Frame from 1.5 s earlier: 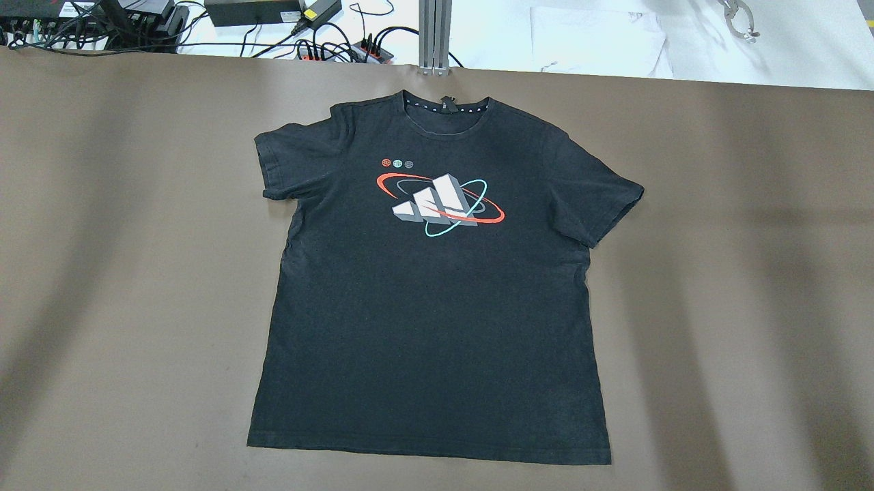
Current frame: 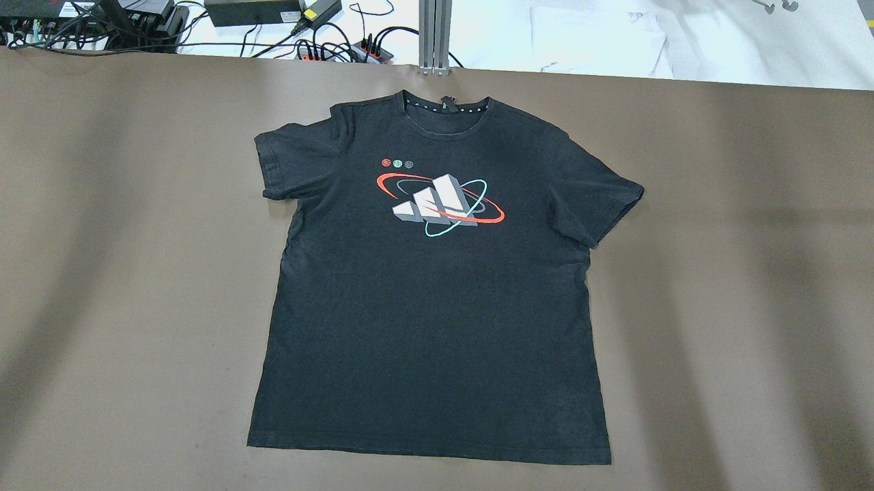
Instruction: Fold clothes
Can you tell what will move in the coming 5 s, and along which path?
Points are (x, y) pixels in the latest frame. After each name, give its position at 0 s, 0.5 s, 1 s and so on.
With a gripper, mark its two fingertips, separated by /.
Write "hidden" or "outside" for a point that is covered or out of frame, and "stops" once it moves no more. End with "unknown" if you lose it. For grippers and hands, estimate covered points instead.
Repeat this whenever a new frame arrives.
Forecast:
robot's left gripper: outside outside outside/(36, 95) (92, 84)/(144, 99) (152, 85)/(199, 93) (210, 89)/(255, 95) (229, 89)/(273, 95) (231, 89)/(275, 95) stops
robot's right gripper: outside outside outside outside (793, 149)/(843, 145) (706, 156)/(750, 157) (658, 170)/(699, 173) (636, 183)/(677, 187) (617, 188)/(657, 192) (616, 192)/(651, 196) (623, 188)/(627, 188)

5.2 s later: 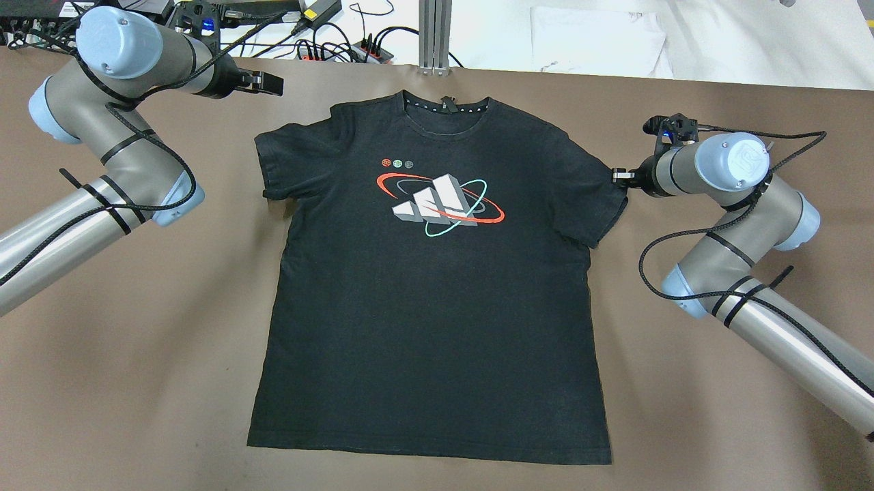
robot's left gripper: (236, 85)/(281, 90) (237, 83)/(281, 89) (235, 84)/(280, 90) (234, 84)/(278, 90) (235, 84)/(279, 89) (235, 84)/(280, 89) (235, 84)/(279, 90) (239, 91)/(282, 98) (245, 104)/(286, 112) (249, 118)/(288, 125) (243, 127)/(282, 133)
robot's right gripper: (622, 184)/(623, 184) (586, 153)/(587, 153) (525, 163)/(526, 163) (505, 157)/(506, 157) (505, 150)/(506, 150) (496, 138)/(497, 138) (482, 131)/(508, 135) (475, 110)/(518, 121) stops

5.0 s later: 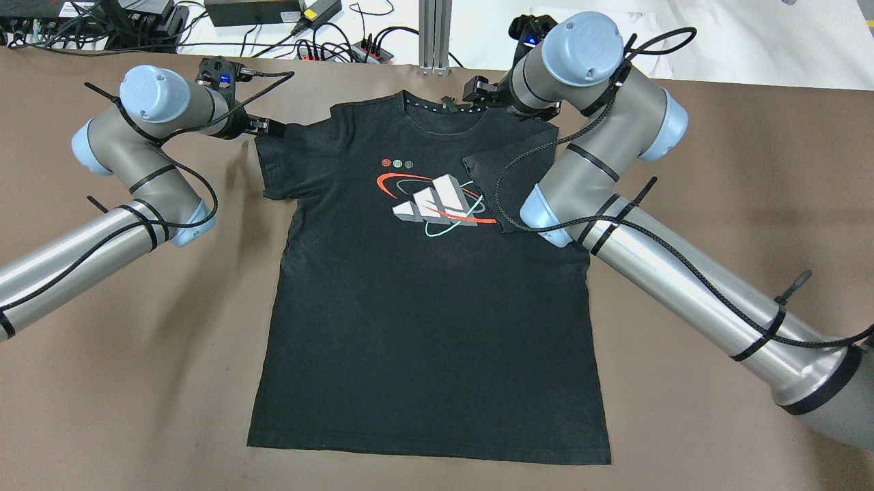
robot's left gripper: (243, 127)/(282, 133) (246, 137)/(285, 143) (252, 142)/(283, 147) (275, 138)/(279, 139) (297, 111)/(299, 111) (361, 126)/(362, 125) (380, 142)/(382, 141) (369, 142)/(400, 140) (351, 118)/(396, 116) (342, 124)/(385, 123) (350, 157)/(393, 155)

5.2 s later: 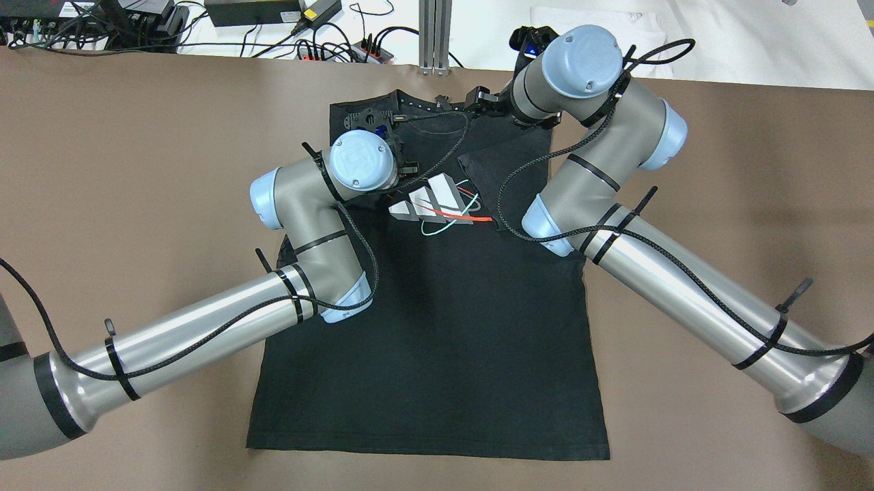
robot's left gripper: (366, 179)/(409, 176) (375, 182)/(419, 177) (368, 150)/(415, 142) (328, 169)/(375, 159) (278, 192)/(325, 179) (248, 207)/(294, 188) (226, 248)/(269, 234) (191, 285)/(235, 273) (199, 299)/(243, 289) stops
robot's right gripper: (477, 114)/(521, 125) (484, 119)/(528, 129) (486, 138)/(532, 149) (512, 180)/(558, 191) (538, 223)/(584, 233) (581, 267)/(625, 273) (620, 310)/(661, 316) (600, 366)/(639, 374) (580, 404)/(619, 411) (579, 425)/(618, 431) (574, 446)/(613, 449)

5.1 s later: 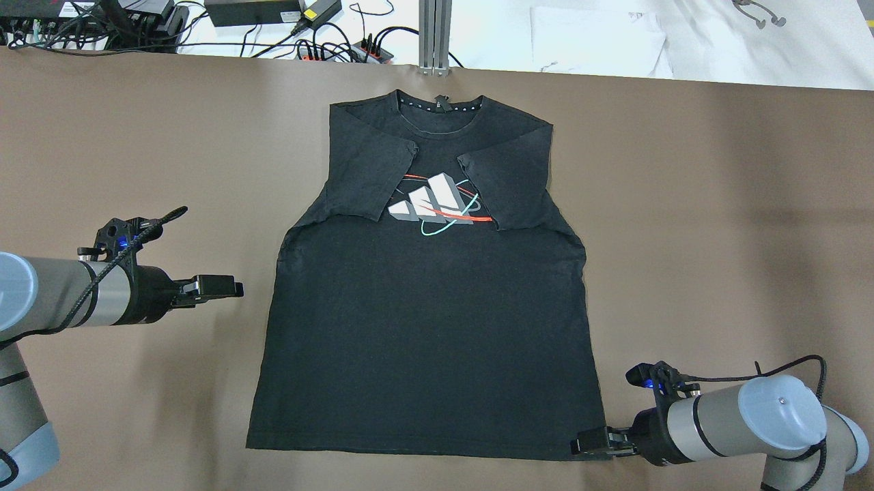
black printed t-shirt: (433, 291) (433, 291) (433, 291) (433, 291) (433, 291) (433, 291) (433, 291) (433, 291) (437, 300) (443, 325) (447, 328)
robot's left gripper: (199, 300)/(243, 290) (202, 300)/(245, 290) (203, 301)/(247, 291) (201, 343)/(244, 333) (223, 396)/(266, 387) (234, 425)/(277, 418) (246, 439)/(286, 433) (272, 438)/(279, 437) (275, 440)/(277, 440) (259, 454)/(261, 453) (264, 449)/(265, 449)
robot's right gripper: (573, 448)/(611, 452) (579, 451)/(594, 452) (583, 450)/(586, 450) (581, 453)/(584, 453) (580, 454)/(583, 454) (579, 454)/(582, 454) (579, 454)/(582, 454) (580, 454)/(582, 454) (585, 466)/(588, 466) outside outside

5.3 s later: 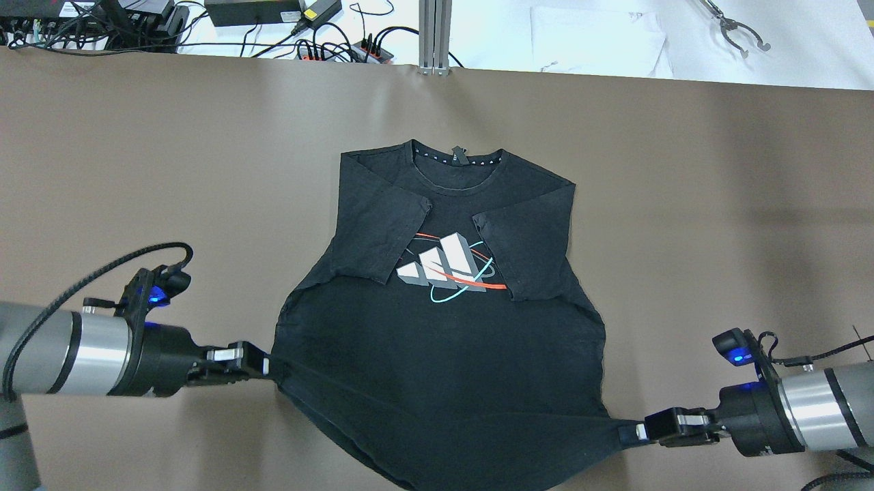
black printed t-shirt: (449, 330) (446, 284) (451, 266) (450, 248) (451, 236) (453, 235) (454, 236) (453, 237) stops
robot's left gripper: (283, 371)/(285, 370) (293, 261)/(295, 260) (305, 202)/(307, 201) (298, 166)/(300, 165) (307, 147)/(309, 146) (314, 137)/(316, 137) (334, 139)/(336, 138) (336, 140)/(337, 139) (324, 128)/(326, 127) (300, 122)/(328, 108) (284, 113)/(325, 93)
robot's right gripper: (618, 436)/(620, 437) (618, 339)/(620, 340) (614, 247)/(616, 248) (601, 186)/(604, 187) (611, 179)/(614, 180) (609, 172)/(612, 174) (601, 166)/(604, 167) (602, 165)/(606, 167) (603, 158)/(606, 160) (586, 152)/(604, 161) (571, 177)/(608, 200)

